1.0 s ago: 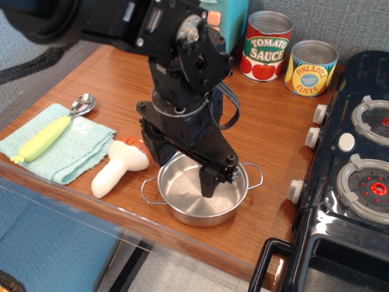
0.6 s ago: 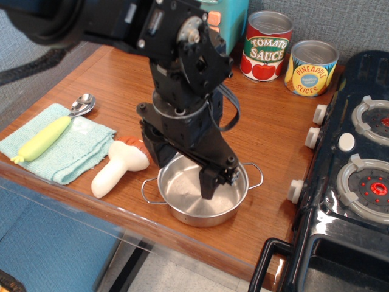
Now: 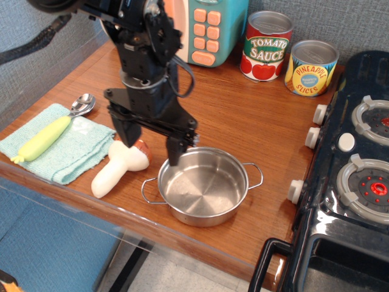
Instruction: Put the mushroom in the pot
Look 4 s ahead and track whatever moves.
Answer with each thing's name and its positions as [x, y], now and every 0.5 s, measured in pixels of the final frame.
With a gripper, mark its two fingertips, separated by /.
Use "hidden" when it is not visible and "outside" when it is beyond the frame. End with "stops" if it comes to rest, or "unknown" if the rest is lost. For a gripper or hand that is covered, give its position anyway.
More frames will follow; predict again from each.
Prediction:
white toy mushroom with brown cap: [122, 163] [119, 162] [118, 162] [128, 157] [200, 141] [238, 158] [229, 170] [213, 179] [194, 176]
black robot gripper: [129, 147]/[174, 165] [120, 148]/[158, 163] [117, 149]/[145, 160] [129, 138]/[147, 146] [205, 120]/[219, 129] [243, 138]/[258, 148] [231, 146]/[250, 157] [207, 142]/[240, 156] [174, 137]/[231, 156]

